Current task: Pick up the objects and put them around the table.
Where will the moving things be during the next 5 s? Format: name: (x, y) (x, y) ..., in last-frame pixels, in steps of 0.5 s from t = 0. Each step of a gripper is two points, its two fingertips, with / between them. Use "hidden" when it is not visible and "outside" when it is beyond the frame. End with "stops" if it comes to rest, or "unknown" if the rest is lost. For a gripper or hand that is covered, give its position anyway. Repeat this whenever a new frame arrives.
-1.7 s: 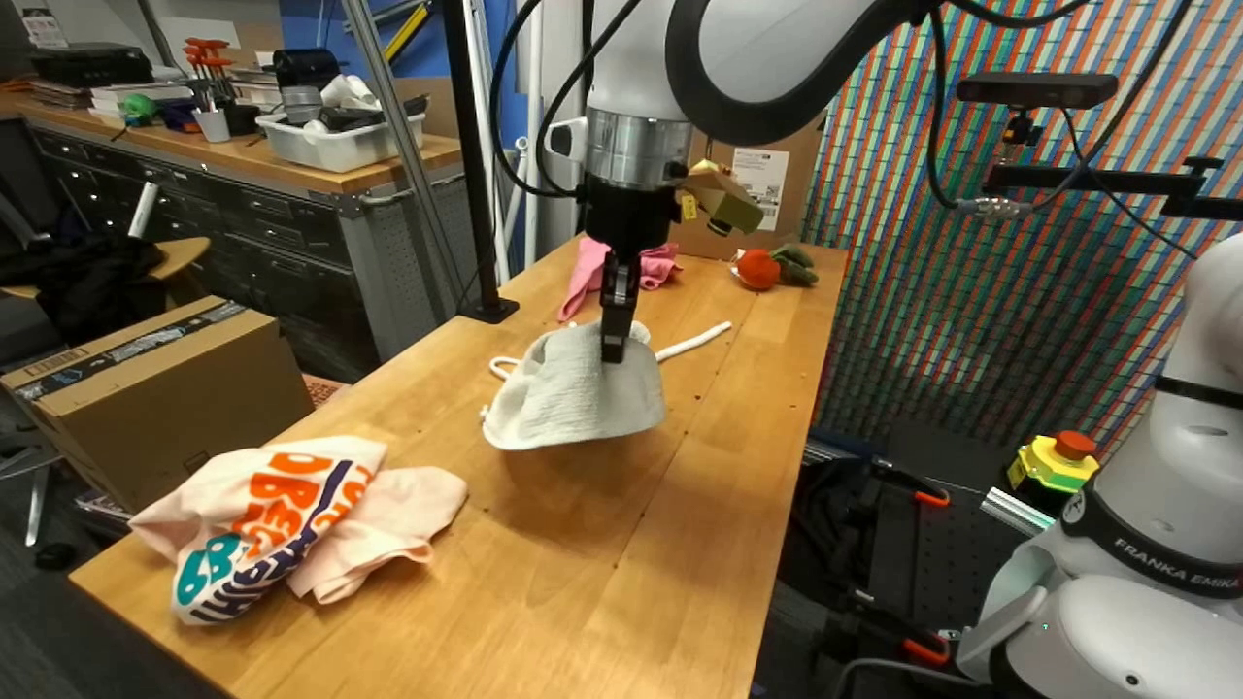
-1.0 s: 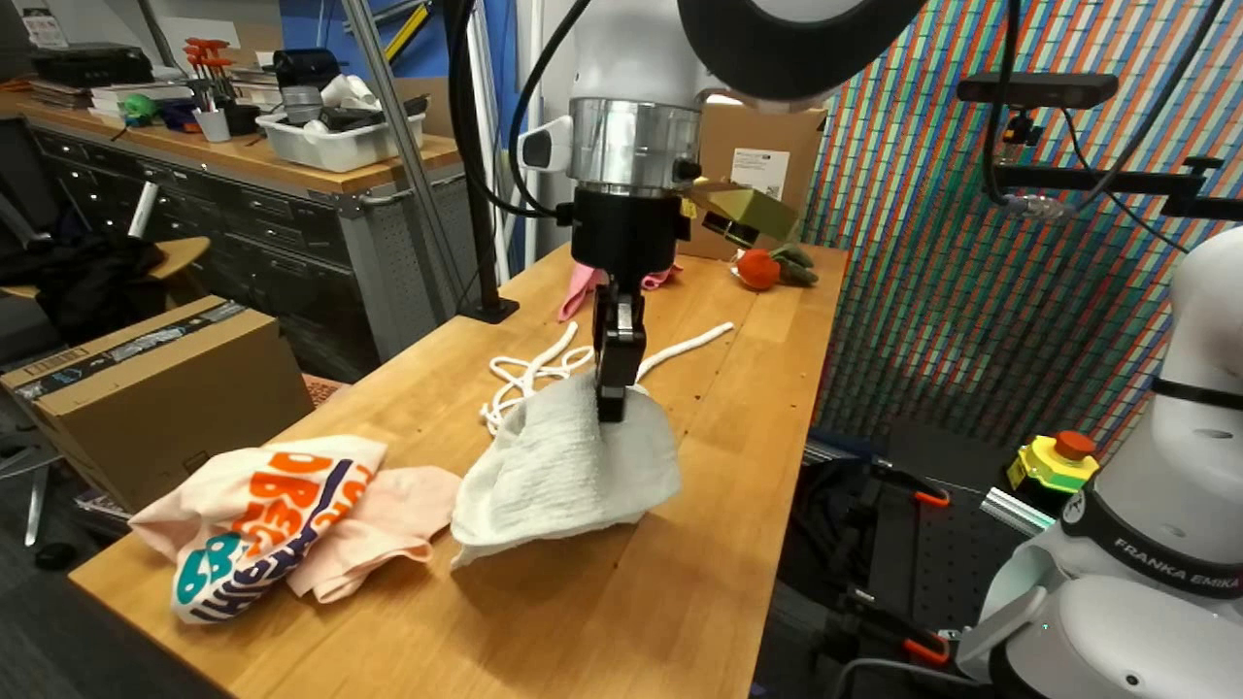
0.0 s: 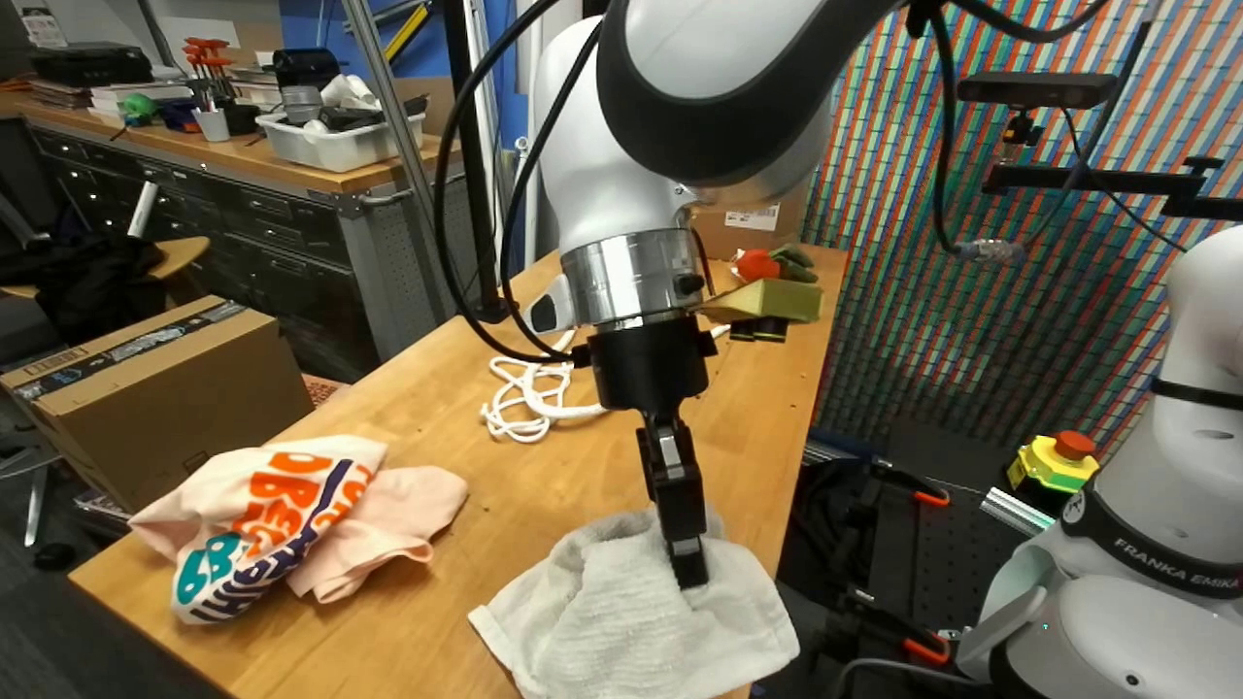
gripper: (692, 569)/(694, 575) (681, 589)/(682, 597) (655, 552)/(651, 593) (627, 456)/(630, 517) (604, 403)/(615, 466) (593, 372)/(598, 435) (597, 373)/(598, 436) (589, 376)/(587, 437) (584, 373)/(578, 432) (585, 374)/(578, 432) (585, 386)/(581, 417)

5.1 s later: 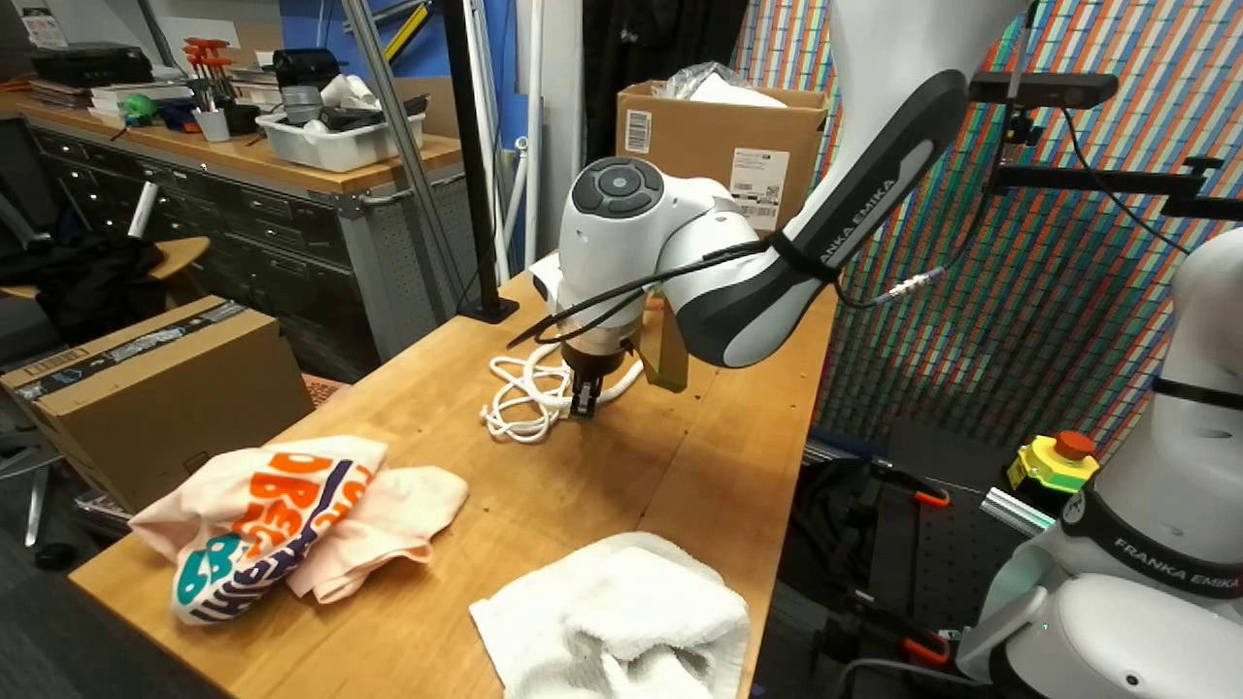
thick white rope: (612, 371) (623, 366) (653, 351) (667, 333) (671, 301) (651, 261) (626, 224) (598, 198) (602, 223) (649, 289) (686, 309)
gripper: (586, 390)/(582, 414) (603, 401)/(603, 407) (650, 379)/(649, 384) (671, 349)/(670, 354) (661, 296)/(659, 300) (650, 216)/(648, 219) (635, 162)/(632, 163) (619, 108)/(616, 105) (620, 138)/(616, 135) (651, 212)/(648, 211) (689, 229)/(685, 227)

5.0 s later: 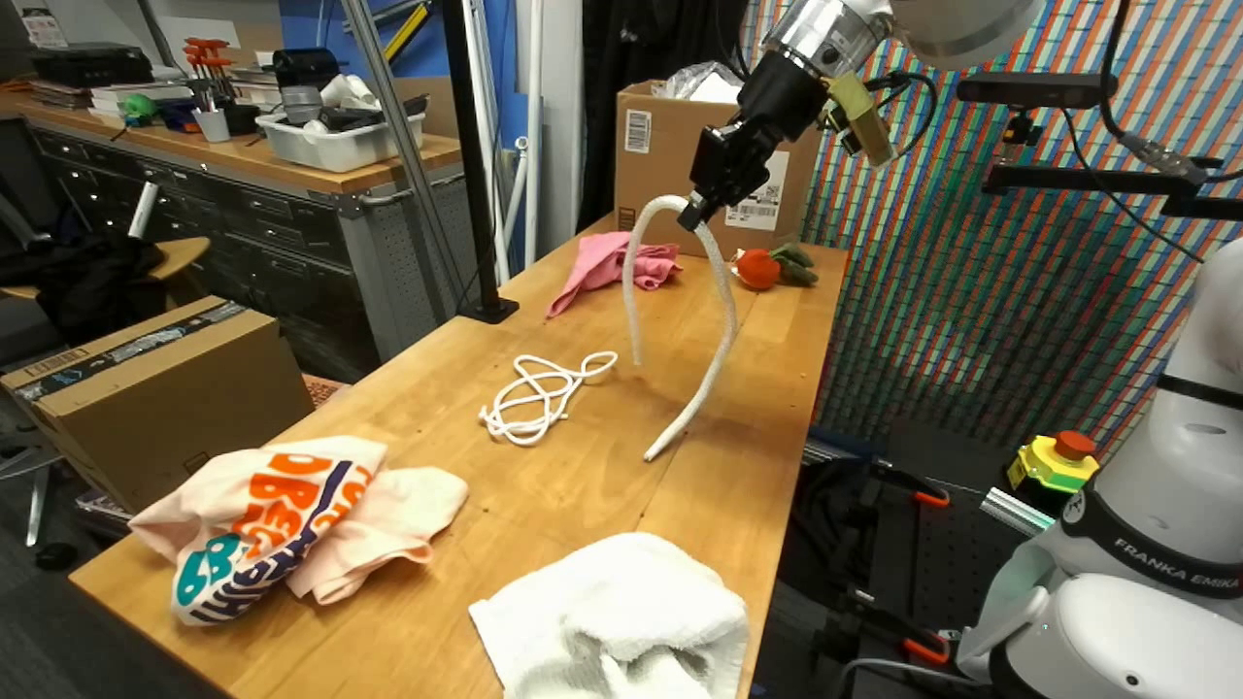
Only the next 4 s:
thick white rope: (686, 309) (716, 314) (730, 330) (731, 339) (732, 348) (743, 366) stops
gripper: (689, 229)/(685, 227) (730, 237)/(725, 236) (750, 262)/(745, 262) (757, 280)/(740, 284) (771, 276)/(732, 287) (777, 275)/(736, 302) (771, 268)/(737, 306) (796, 231)/(787, 270) (861, 172)/(889, 199)

